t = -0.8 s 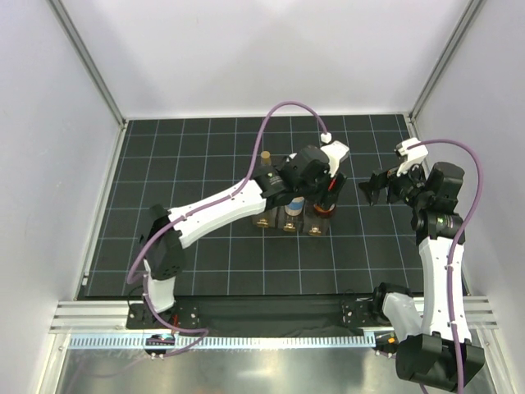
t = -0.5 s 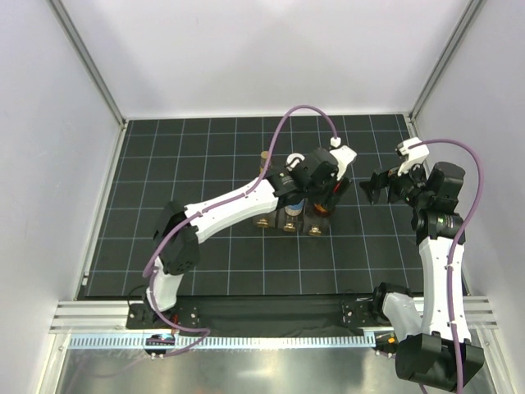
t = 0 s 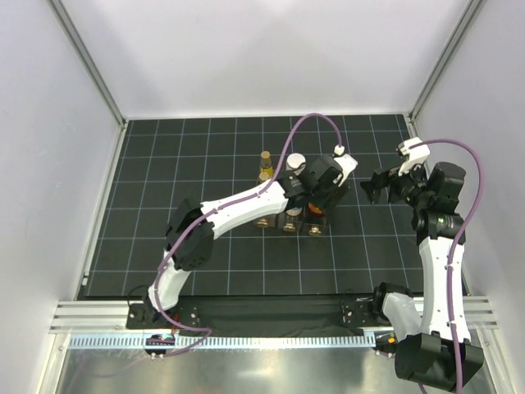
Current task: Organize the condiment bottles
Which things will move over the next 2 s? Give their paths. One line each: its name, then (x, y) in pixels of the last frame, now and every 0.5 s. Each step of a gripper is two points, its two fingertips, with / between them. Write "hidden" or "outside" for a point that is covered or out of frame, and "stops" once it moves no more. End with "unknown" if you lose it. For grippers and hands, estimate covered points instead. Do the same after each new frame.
robot's left gripper: (317, 190)/(332, 203) (317, 192)/(331, 206) (322, 179)/(340, 195) (257, 147)/(288, 160) (141, 180)/(171, 168)
robot's right gripper: (363, 182)/(390, 172) (363, 182)/(390, 172) (364, 183)/(391, 172) (379, 172)/(411, 169) (395, 168)/(430, 171)

